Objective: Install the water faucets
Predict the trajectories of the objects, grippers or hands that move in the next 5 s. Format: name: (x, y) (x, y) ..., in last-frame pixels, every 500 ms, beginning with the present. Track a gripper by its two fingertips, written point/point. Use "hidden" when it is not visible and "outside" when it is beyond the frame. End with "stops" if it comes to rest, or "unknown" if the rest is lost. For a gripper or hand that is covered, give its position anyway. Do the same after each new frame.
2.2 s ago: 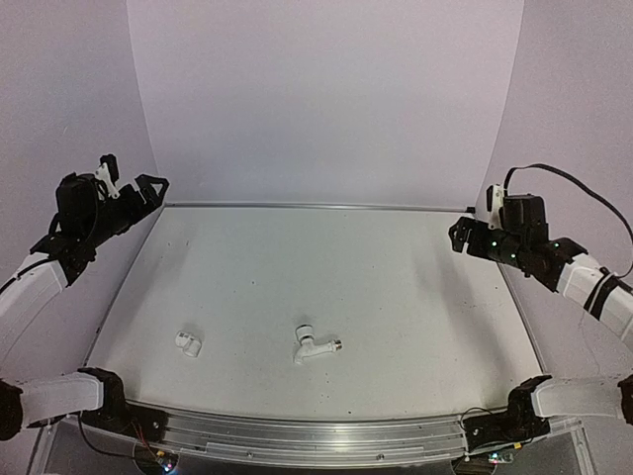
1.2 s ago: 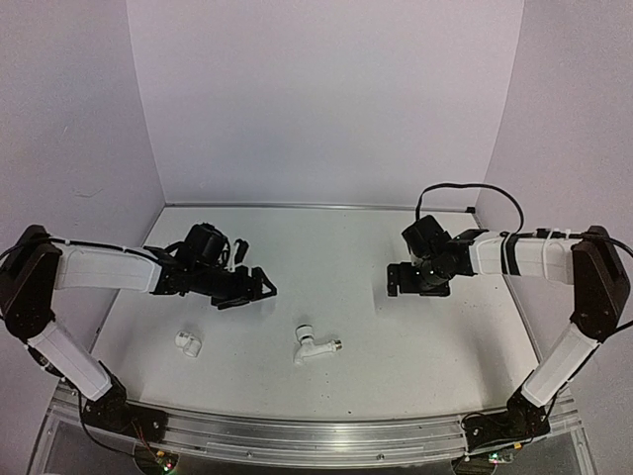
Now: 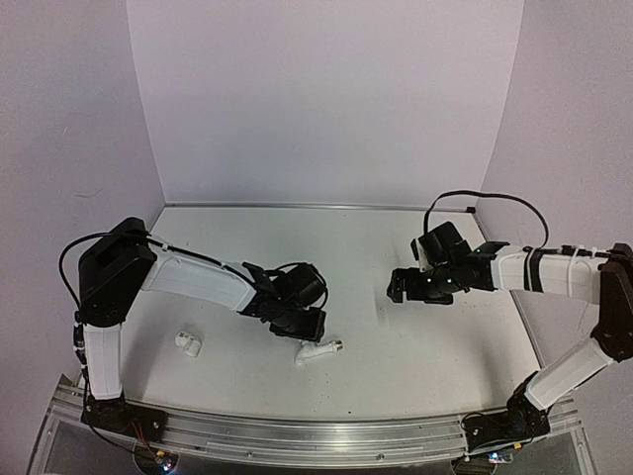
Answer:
white plastic faucet: (315, 345) (309, 343) (309, 324) (312, 290) (310, 260) (315, 254) (322, 269) (339, 303) (332, 320) (328, 319) (326, 316)
robot's left gripper: (300, 331)/(322, 334) (294, 330)/(311, 333) (291, 301)/(309, 304) (292, 266)/(305, 256) (298, 261)/(303, 246) (301, 256)/(305, 240) (268, 273)/(285, 255) (291, 271)/(309, 265) (318, 295)/(331, 292) (316, 299)/(328, 296) (324, 299)/(330, 297)
robot's right gripper: (388, 292)/(423, 294) (380, 292)/(413, 296) (344, 307)/(369, 308) (316, 313)/(340, 303) (300, 278)/(321, 269) (310, 270)/(313, 269) (329, 290)/(335, 287) (347, 324)/(352, 320) (340, 339)/(345, 335) (336, 339)/(340, 335) (333, 332)/(338, 328)

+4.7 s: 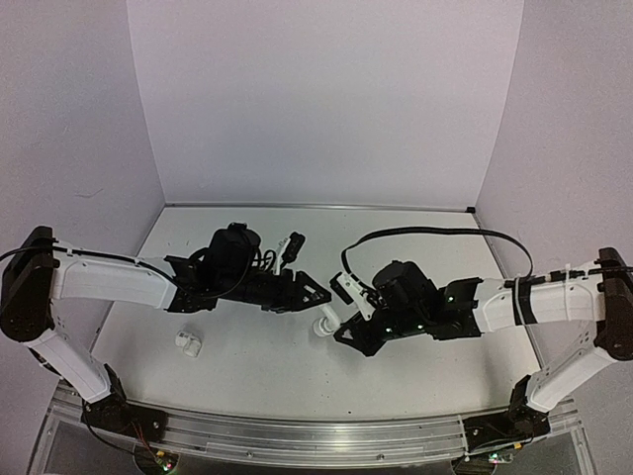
white plastic faucet: (327, 319) (324, 315) (329, 298) (338, 264) (335, 265) (335, 263) (337, 267) (356, 293) (364, 302) stops
robot's left gripper: (316, 300)/(329, 297) (325, 297)/(330, 296) (328, 277)/(332, 273) (331, 245)/(332, 239) (329, 245)/(329, 239) (329, 242)/(329, 236) (327, 245)/(328, 234) (264, 282)/(274, 265) (177, 329)/(197, 313) (173, 356)/(198, 347) (181, 347)/(208, 348)
robot's right gripper: (336, 336)/(340, 332) (331, 332)/(340, 324) (330, 319)/(357, 302) (329, 282)/(348, 269) (327, 267)/(336, 262) (319, 259)/(330, 253) (321, 259)/(329, 254) (344, 287)/(353, 283) (355, 302)/(364, 297) stops

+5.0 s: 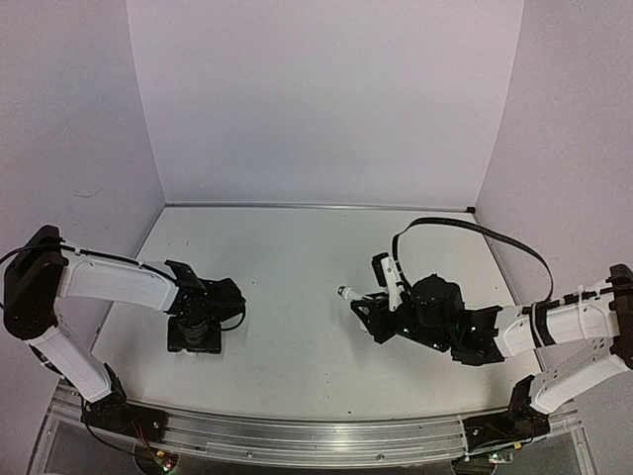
white plastic faucet: (363, 305) (363, 305) (366, 302) (374, 293) (384, 289) (384, 291) (384, 292) (387, 291) (394, 289) (400, 287) (400, 287)
white elbow pipe fitting: (189, 343) (189, 343) hidden hidden (312, 333) (313, 340) stops
robot's left gripper: (182, 346)/(209, 347) (182, 345)/(207, 348) (189, 344)/(203, 346) (255, 306)/(266, 301) (306, 330)/(312, 322) (314, 350)/(321, 344) (282, 350)/(303, 343) (242, 277)/(267, 289) (297, 301)/(314, 322) (313, 328)/(326, 347) (311, 336)/(323, 353)
robot's right gripper: (353, 304)/(362, 299) (353, 304)/(362, 300) (354, 302)/(363, 298) (367, 288)/(377, 284) (377, 285)/(387, 281) (375, 290)/(385, 286) (375, 291)/(385, 287) (377, 292)/(386, 288) (388, 285)/(397, 281) stops

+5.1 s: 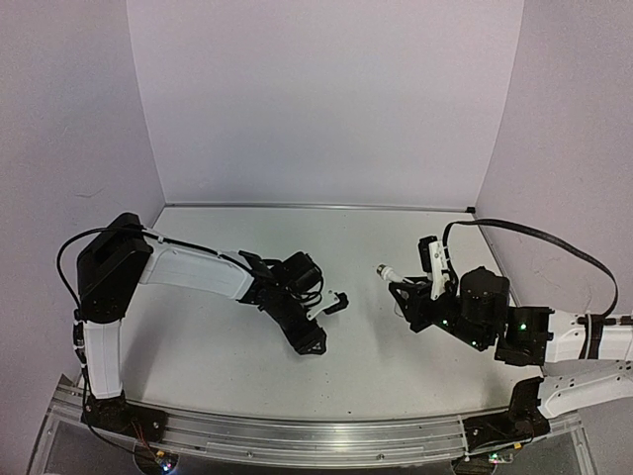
white plastic faucet: (400, 287) (400, 288) (400, 288) (393, 288) (374, 287) (346, 275) (334, 257) (338, 244) (322, 236) (319, 225) (318, 225)
white elbow pipe fitting: (313, 339) (313, 339) (313, 339) (307, 324) (291, 277) (283, 245) (269, 235) (264, 229) (261, 225) (258, 218) (257, 220)
robot's left gripper: (311, 335)/(323, 352) (313, 333)/(323, 348) (312, 338)/(320, 352) (314, 335)/(321, 346) (292, 286)/(302, 291) (290, 249)/(290, 240) (278, 238)/(273, 222) (274, 233)/(268, 214) (273, 231)/(266, 213) stops
robot's right gripper: (391, 285)/(401, 281) (390, 286)/(400, 282) (390, 286)/(400, 282) (386, 290)/(396, 285) (372, 292)/(381, 286) (338, 280)/(344, 267) (327, 265)/(330, 249) (329, 251)/(333, 233) (312, 242)/(316, 224) (308, 231)/(313, 213) (307, 233)/(311, 216)

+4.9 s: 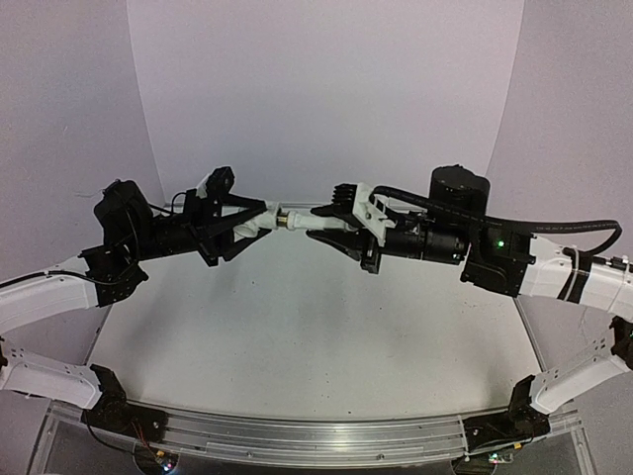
white plastic faucet: (318, 225) (318, 225) (316, 222) (314, 218) (313, 215) (312, 209) (311, 195) (308, 193) (299, 197) (290, 209) (293, 208)
white elbow pipe fitting: (257, 219) (258, 222) (257, 218) (255, 210) (253, 203) (249, 194) (246, 177) (241, 175) (234, 182) (247, 189) (262, 193)
robot's left gripper: (271, 226)/(264, 210) (271, 229)/(266, 212) (271, 225)/(266, 209) (268, 217)/(263, 205) (268, 208)/(265, 202) (267, 199)/(264, 206) (267, 177)/(263, 199) (266, 169)/(261, 198) (260, 176)/(258, 201) (254, 171)/(251, 191) (273, 195)/(271, 217)
robot's right gripper: (307, 232)/(311, 215) (307, 234)/(311, 217) (304, 229)/(308, 212) (298, 225)/(303, 210) (296, 219)/(301, 205) (294, 215)/(298, 202) (292, 203)/(294, 191) (288, 201)/(288, 193) (282, 205)/(281, 200) (275, 199)/(276, 198) (294, 243)/(301, 235)

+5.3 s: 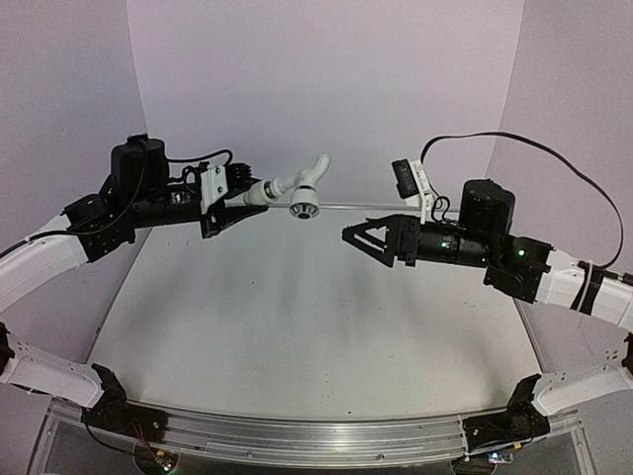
white plastic faucet: (301, 186) (301, 216) (300, 256) (303, 273) (307, 277) (309, 272) (321, 251) (338, 225) (334, 217) (330, 209) (323, 208)
white elbow pipe fitting: (257, 194) (263, 247) (260, 297) (257, 312) (258, 314) (259, 306) (269, 271) (283, 228) (281, 220) (280, 212) (275, 211)
robot's left gripper: (262, 185)/(266, 207) (267, 262)/(272, 269) (263, 303)/(262, 300) (264, 317)/(262, 315) (264, 319)/(263, 316) (265, 314)/(265, 313) (272, 262)/(276, 271) (293, 216)/(293, 238) (302, 178)/(299, 195) (298, 175)/(299, 195) (254, 206)/(261, 226)
robot's right gripper: (344, 234)/(357, 230) (363, 272)/(375, 225) (336, 304)/(330, 248) (311, 286)/(302, 243) (299, 298)/(291, 276) (300, 294)/(294, 280) (309, 262)/(309, 250) (321, 236)/(324, 228) (324, 229)/(329, 226) (313, 231)/(328, 219) (361, 228)/(390, 203)

